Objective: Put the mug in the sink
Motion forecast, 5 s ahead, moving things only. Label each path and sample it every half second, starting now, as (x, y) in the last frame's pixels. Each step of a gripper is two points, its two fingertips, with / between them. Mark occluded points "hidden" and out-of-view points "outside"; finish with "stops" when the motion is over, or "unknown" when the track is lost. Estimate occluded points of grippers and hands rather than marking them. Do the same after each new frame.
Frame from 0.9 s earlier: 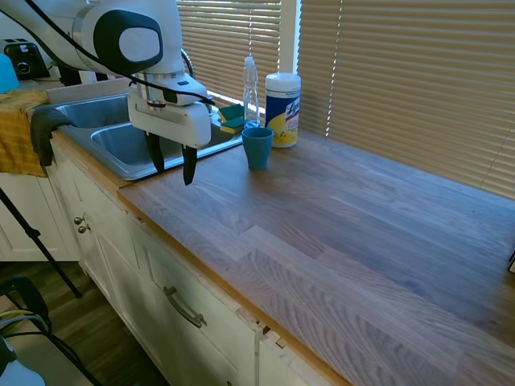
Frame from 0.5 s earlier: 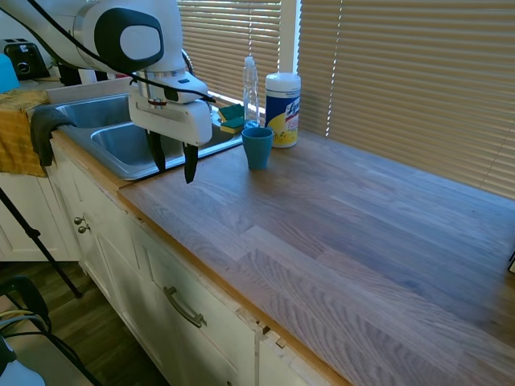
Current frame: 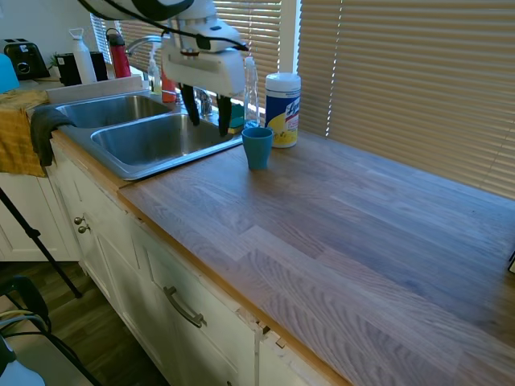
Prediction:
blue mug: (257, 148) (257, 148) (257, 148) (257, 148) (257, 148) (256, 147) (256, 147) (214, 126) (171, 105) (165, 124) (173, 151)
gripper: (223, 136)/(197, 126) (257, 122)/(234, 112) (275, 135)/(255, 124) (280, 155)/(261, 143) (277, 159)/(262, 150) (269, 156)/(263, 152) (266, 150)/(266, 149) (228, 111)/(228, 111) (184, 104)/(183, 104) (176, 127)/(175, 127) (184, 152)/(184, 152)

